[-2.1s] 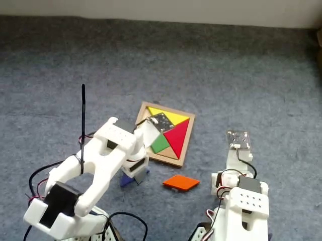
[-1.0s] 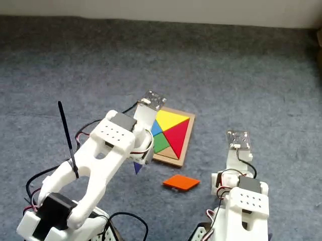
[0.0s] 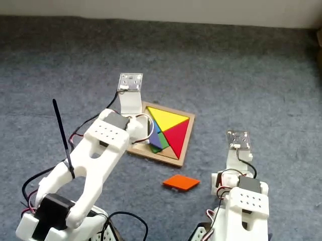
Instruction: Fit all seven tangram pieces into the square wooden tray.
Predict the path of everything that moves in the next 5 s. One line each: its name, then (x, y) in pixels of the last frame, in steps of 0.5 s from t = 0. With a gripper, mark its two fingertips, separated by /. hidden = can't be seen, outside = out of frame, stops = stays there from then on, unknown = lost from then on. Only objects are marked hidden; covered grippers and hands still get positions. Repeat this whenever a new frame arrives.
purple triangle tangram piece: (150, 137) (150, 137) (149, 138) (142, 142) stops
orange parallelogram tangram piece: (181, 182) (181, 182) (181, 182) (181, 182) (181, 182) (181, 182) (181, 182) (181, 182) (181, 182) hidden (178, 191)
left gripper: (149, 137)/(138, 135) (154, 135)/(142, 133) (159, 134)/(145, 131) (158, 138)/(142, 135) (161, 139)/(144, 134) (137, 140)/(121, 138) (102, 157)/(86, 157) (94, 158)/(78, 157) (90, 158)/(74, 156) (92, 165)/(76, 163) (93, 170)/(77, 168)
right gripper: (213, 189)/(224, 189) (213, 189)/(224, 189) (213, 189)/(224, 189) (213, 189)/(224, 189) (213, 189)/(224, 189) (214, 187)/(225, 187) (213, 183)/(224, 179) (192, 190)/(202, 180) (179, 196)/(191, 178) (175, 198)/(188, 178) (173, 198)/(184, 182)

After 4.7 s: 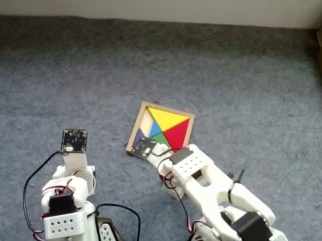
orange parallelogram tangram piece: hidden (178, 191) (172, 163) (154, 127) (149, 121) (149, 123) (149, 124) (150, 124) (149, 124) (147, 123) (146, 123)
right gripper: (174, 197)/(187, 178) (173, 199)/(182, 184) (166, 169)/(177, 156) (148, 131)/(161, 126) (143, 123)/(157, 121) (142, 123)/(156, 123) (142, 120)/(157, 121) (142, 115)/(158, 116) (149, 111)/(164, 115) (151, 114)/(164, 118) (151, 111)/(164, 115)

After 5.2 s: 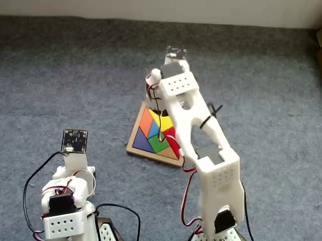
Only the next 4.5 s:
right gripper: (151, 108)/(165, 112) (156, 112)/(172, 113) (187, 132)/(203, 133) (192, 151)/(207, 153) (196, 168)/(210, 170) (195, 174)/(208, 175) stops

